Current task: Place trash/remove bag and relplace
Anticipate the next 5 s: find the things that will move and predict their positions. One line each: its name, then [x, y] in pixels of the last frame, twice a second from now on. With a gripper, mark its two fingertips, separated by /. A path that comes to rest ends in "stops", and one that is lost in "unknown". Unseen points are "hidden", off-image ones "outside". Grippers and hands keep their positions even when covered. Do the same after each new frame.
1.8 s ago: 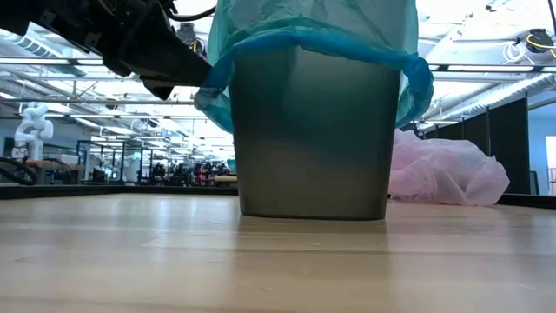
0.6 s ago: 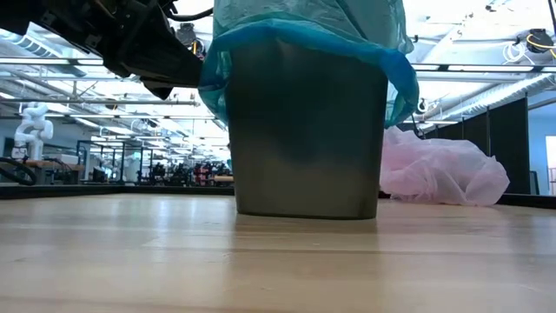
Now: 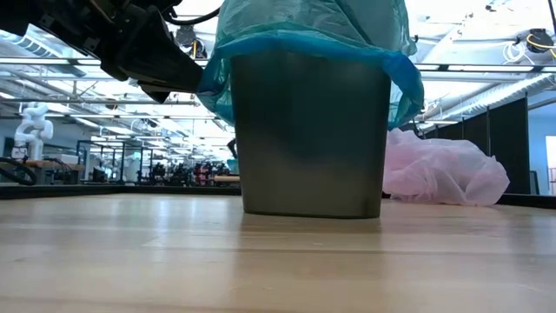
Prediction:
gray translucent trash bin: [311, 100] [311, 100] [311, 100] [311, 99] [311, 97] [311, 97] [312, 97] [315, 95] [321, 94] stops
blue-green trash bag: [310, 63] [310, 63] [311, 63] [312, 59] [314, 54] [314, 54] [314, 53] [317, 50] [322, 47] stops

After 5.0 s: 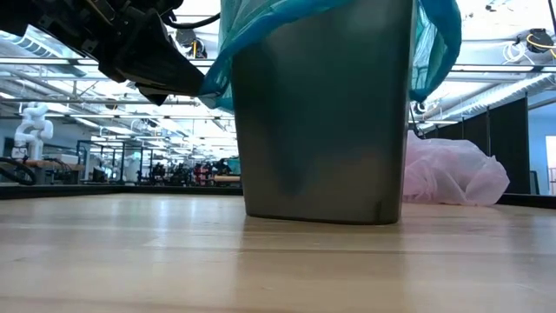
blue-green trash bag: [325, 44] [324, 46] [324, 46] [324, 46] [322, 45] [318, 46] [313, 49] [309, 50] stops
left gripper: [215, 96]/[216, 93] [214, 97]/[215, 94] [214, 98]/[215, 95] [214, 96]/[216, 93] [215, 73]/[216, 66] [207, 60]/[210, 52] [190, 38]/[192, 31] [183, 48]/[181, 43] [180, 38]/[180, 33] [182, 31]/[182, 26] [191, 39]/[191, 33]
right gripper: outside outside outside outside [403, 78]/[401, 72] [397, 103]/[395, 97] [386, 142]/[385, 137] [390, 138]/[388, 133] [418, 110]/[417, 105] [441, 67]/[442, 62] [417, 65]/[419, 57]

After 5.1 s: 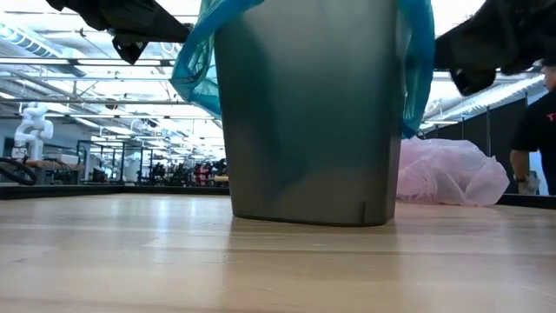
gray translucent trash bin: [313, 92] [302, 94] [294, 95] [281, 97] [291, 98] [311, 99] [316, 100] stops
blue-green trash bag: [307, 50] [293, 54] [290, 56] [276, 59] [287, 61] [311, 64] [317, 66] stops
left gripper: [193, 40]/[193, 35] [192, 41]/[192, 36] [189, 44]/[189, 39] [191, 43]/[191, 38] [204, 37]/[204, 31] [224, 54]/[224, 49] [229, 56]/[229, 51] [202, 33]/[202, 28] [201, 63]/[201, 58] [194, 90]/[194, 85] [172, 89]/[172, 85]
right gripper: [412, 64]/[414, 56] [396, 129]/[398, 126] [407, 127]/[410, 129] [369, 132]/[369, 127] [405, 110]/[405, 106] [416, 82]/[416, 76] [417, 61]/[415, 53] [422, 51]/[422, 45] [441, 43]/[441, 37] [450, 46]/[450, 42] [437, 70]/[437, 66]

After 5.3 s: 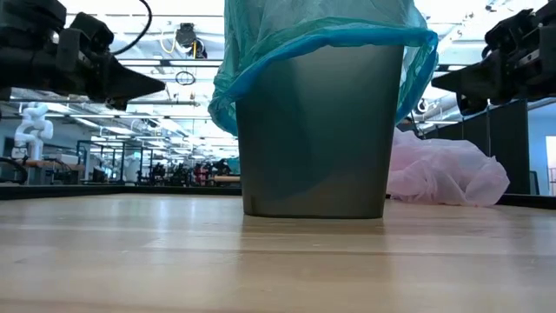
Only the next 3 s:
left gripper: [165, 88]/[165, 83] [149, 78]/[149, 73] stops

